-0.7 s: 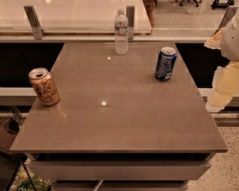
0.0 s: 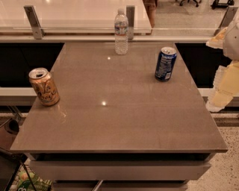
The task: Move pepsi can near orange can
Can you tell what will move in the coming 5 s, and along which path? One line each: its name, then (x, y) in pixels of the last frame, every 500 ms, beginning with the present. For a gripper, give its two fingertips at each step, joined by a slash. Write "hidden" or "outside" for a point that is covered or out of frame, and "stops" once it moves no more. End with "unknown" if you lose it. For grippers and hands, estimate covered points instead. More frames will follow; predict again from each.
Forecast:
blue pepsi can: (165, 65) (165, 65) (165, 65) (165, 65) (165, 65) (165, 65) (165, 65) (165, 65) (163, 65) (160, 66) (156, 65)
robot gripper: (211, 109)/(207, 44) (200, 96)/(210, 42) (190, 83)/(213, 41) (179, 73)/(212, 41) (171, 69)/(204, 45) (162, 71)/(193, 50) (156, 70)/(186, 50) (152, 68)/(177, 50) (153, 64)/(169, 52) (154, 62)/(165, 54) (150, 61)/(161, 53)

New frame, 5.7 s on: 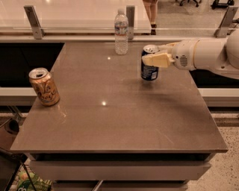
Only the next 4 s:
blue pepsi can: (150, 63) (130, 62) (112, 68) (100, 74) (90, 81) (84, 87) (81, 90) stops
robot gripper: (143, 59)/(154, 50) (121, 59)/(132, 49) (102, 64)/(112, 54) (90, 70)/(101, 60) (80, 77)/(91, 66) (73, 84)/(85, 73) (69, 88)/(82, 76) stops

